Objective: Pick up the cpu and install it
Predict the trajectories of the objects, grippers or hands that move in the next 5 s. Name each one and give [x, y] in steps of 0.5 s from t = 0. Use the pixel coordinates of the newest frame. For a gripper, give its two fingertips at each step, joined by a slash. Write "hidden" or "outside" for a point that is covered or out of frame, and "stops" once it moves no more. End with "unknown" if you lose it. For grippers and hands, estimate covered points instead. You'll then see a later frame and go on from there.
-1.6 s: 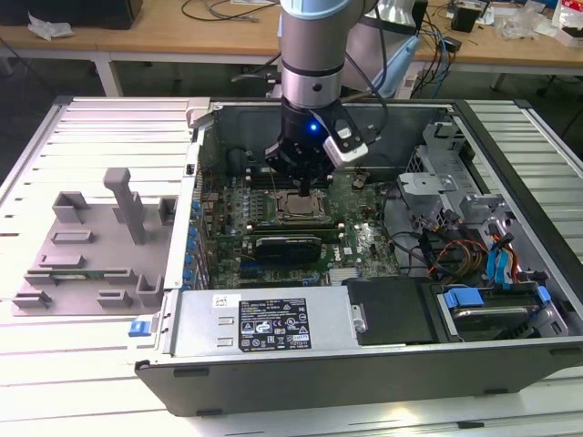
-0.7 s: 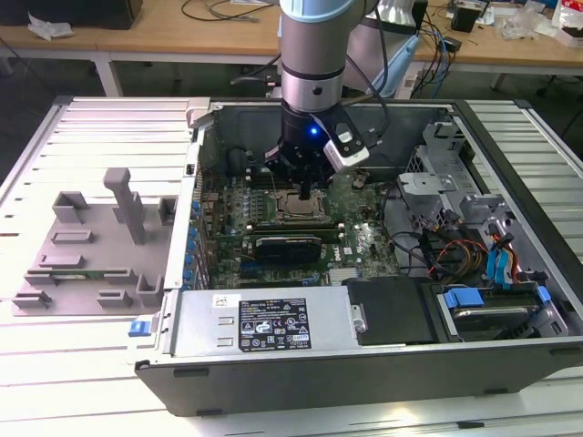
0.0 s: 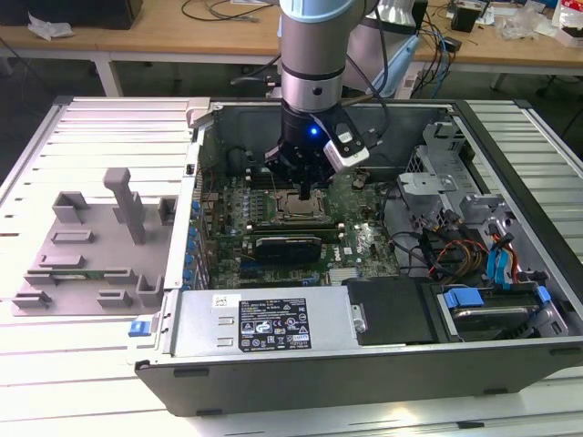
gripper: [305, 198]/[305, 198] [305, 198]/[305, 198] [305, 195]/[305, 195] [305, 193]/[305, 193] [305, 193]/[305, 193] [306, 191]/[305, 191] [305, 191]/[304, 191] [296, 191]/[295, 191] [287, 191]/[287, 191] [281, 191]/[281, 191] [281, 186]/[281, 186]

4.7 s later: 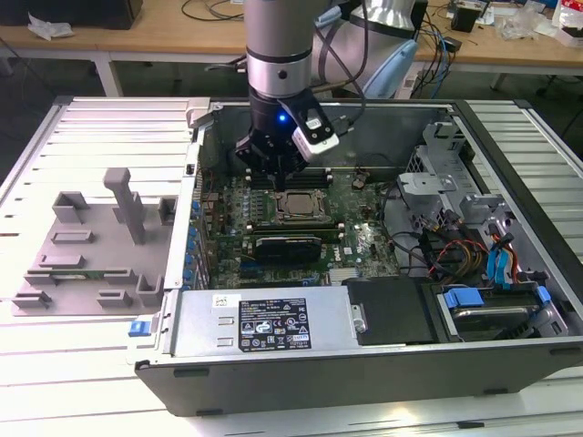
gripper: [281, 191]/[281, 191] [282, 185]/[281, 185] [282, 179]/[281, 179] [278, 179]/[277, 179] [270, 179]/[270, 179] [269, 179]/[269, 179] [264, 179]/[264, 179] [261, 173]/[261, 173] [261, 169]/[260, 169] stops

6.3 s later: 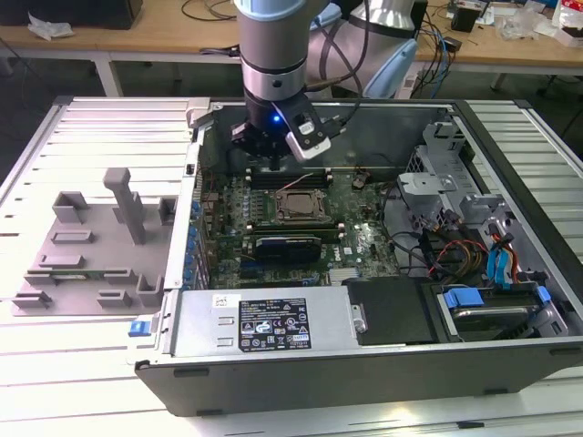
gripper: [277, 169]/[276, 169] [286, 170]/[286, 170] [290, 173]/[290, 173] [291, 174]/[290, 174] [291, 175]/[290, 175] [291, 176]/[290, 176] [291, 176]/[290, 176] [293, 180]/[293, 180] stops

